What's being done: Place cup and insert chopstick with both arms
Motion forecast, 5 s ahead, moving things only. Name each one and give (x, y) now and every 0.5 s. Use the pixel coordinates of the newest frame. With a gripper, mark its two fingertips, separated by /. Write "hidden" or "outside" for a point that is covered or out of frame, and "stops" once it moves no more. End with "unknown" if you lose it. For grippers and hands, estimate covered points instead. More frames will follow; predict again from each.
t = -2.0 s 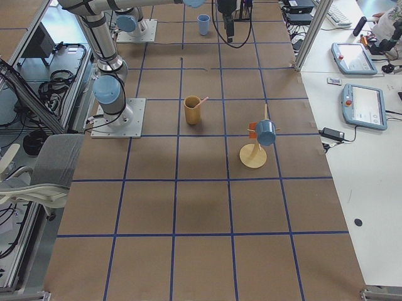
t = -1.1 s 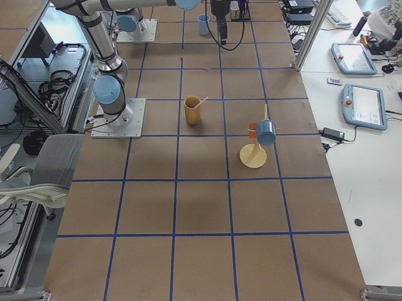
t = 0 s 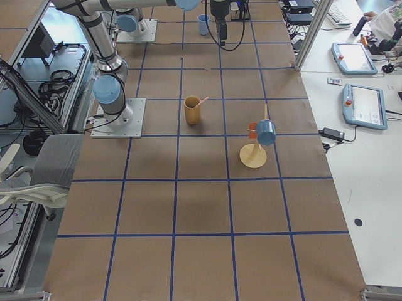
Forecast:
left gripper: outside outside outside outside (203, 17)/(203, 20) (204, 17)/(204, 20) (206, 17)/(206, 21) (209, 25)/(209, 28) (212, 33)/(212, 36) (214, 42)/(214, 45) (215, 50)/(215, 53)
right gripper: (222, 46)/(222, 41) (223, 48)/(223, 43) (221, 62)/(221, 56) (218, 77)/(218, 71) (215, 92)/(216, 86) (209, 98)/(209, 92) (205, 102)/(203, 97) (202, 103)/(202, 99) stops

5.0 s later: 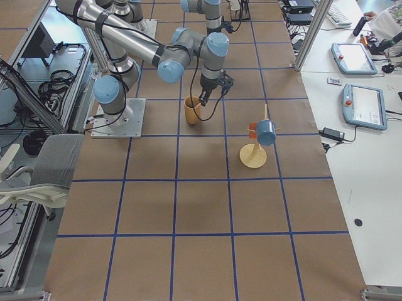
pink chopstick: (195, 107) (195, 106) (198, 95) (201, 84) (211, 66) (222, 47) (227, 36) (221, 43) (218, 47) (217, 49) (218, 52)
right gripper: (203, 105)/(201, 101) (204, 101)/(202, 98) (207, 87)/(205, 85) (210, 73)/(209, 71) (218, 54)/(217, 52) (226, 33)/(225, 32) (230, 22)/(229, 21) (226, 29)/(224, 28) (223, 34)/(221, 32) (222, 36)/(219, 34) (221, 39)/(219, 37)

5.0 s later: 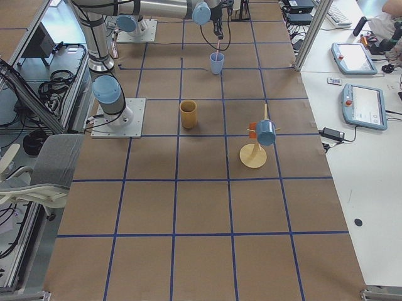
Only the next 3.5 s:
right gripper: (220, 40)/(219, 37) (228, 36)/(225, 32) (228, 30)/(227, 27) (228, 34)/(228, 30) (228, 40)/(228, 36) (224, 43)/(224, 39) (220, 42)/(220, 38) (218, 42)/(218, 38)

